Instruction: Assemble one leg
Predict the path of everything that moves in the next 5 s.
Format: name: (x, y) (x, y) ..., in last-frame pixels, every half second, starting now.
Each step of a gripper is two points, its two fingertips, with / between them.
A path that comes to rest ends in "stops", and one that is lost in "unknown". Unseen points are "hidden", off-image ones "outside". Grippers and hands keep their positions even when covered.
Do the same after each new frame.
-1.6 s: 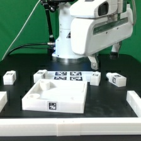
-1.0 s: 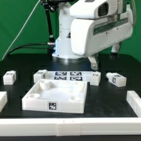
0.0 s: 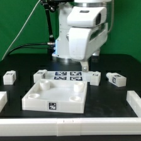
white square tabletop: (57, 95) (57, 95) (57, 95) (57, 95) (57, 95) (57, 95) (59, 97) (62, 100) (67, 102) (81, 105) (98, 107)
gripper: (85, 71)/(93, 63) (82, 71)/(89, 63) (74, 82)/(77, 74) (69, 82)/(71, 75) (61, 88)/(64, 80) (63, 87)/(66, 80) (64, 84)/(65, 83) (64, 84)/(65, 83) (73, 90)/(73, 89) (78, 92)/(78, 91) (97, 94)/(97, 94)

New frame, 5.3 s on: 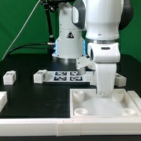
gripper: (100, 94)/(99, 93) (100, 98)/(98, 91) (100, 99)/(97, 89) (109, 82)/(109, 75) (106, 81)/(112, 74) (107, 79)/(123, 75) (117, 78)/(133, 74) (114, 76)/(130, 73) (114, 77)/(129, 73) (112, 79)/(126, 75) (108, 82)/(122, 78)

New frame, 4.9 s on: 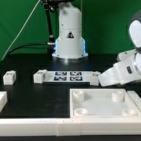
white table leg with markers: (117, 79) (116, 79) (117, 76) (118, 64) (116, 60) (112, 59) (112, 62) (113, 68) (117, 72) (121, 76) (125, 79)
gripper: (108, 82)/(122, 78) (112, 81)/(118, 79) (112, 80)/(118, 78) (114, 61)/(120, 60) (115, 64)/(121, 62) (106, 59)/(114, 57) (107, 60)/(115, 59) (106, 69)/(115, 68) (107, 69)/(116, 68) (116, 73)/(125, 72) (119, 80)/(129, 79)

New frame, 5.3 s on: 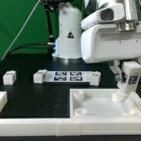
white table leg with markers: (130, 79) (132, 85) (134, 91) (134, 94) (134, 95) (133, 96) stops
gripper: (123, 80)/(133, 79) (126, 89)/(136, 88) (128, 93)/(138, 91) (128, 97)/(138, 95) (126, 97)/(139, 95) (122, 98)/outside (121, 85)/outside (120, 87)/outside (120, 87)/outside (120, 89)/outside (116, 93)/(138, 86)

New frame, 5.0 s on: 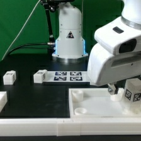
white square tabletop: (103, 107) (103, 106) (103, 106) (102, 106) (102, 106) (102, 106) (102, 106) (102, 106) (104, 104) (104, 104) (105, 105)
gripper: (116, 93)/(138, 86) (123, 91)/(133, 88) (123, 90)/(135, 89) (130, 87)/outside (128, 85)/outside (124, 90)/outside (127, 97)/outside (131, 95)/outside (132, 95)/(140, 90) (129, 93)/outside (129, 92)/outside

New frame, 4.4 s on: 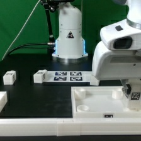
white table leg with markers: (133, 95) (134, 96) (135, 97) (135, 97) (135, 97) (134, 97) (132, 96) (132, 97) (134, 98) stops
gripper: (129, 93)/outside (128, 92)/outside (124, 90)/outside (126, 94)/outside (129, 99)/outside (128, 100)/outside (132, 98)/(140, 93) (130, 96)/outside (126, 95)/(140, 99) (122, 93)/outside (124, 92)/outside

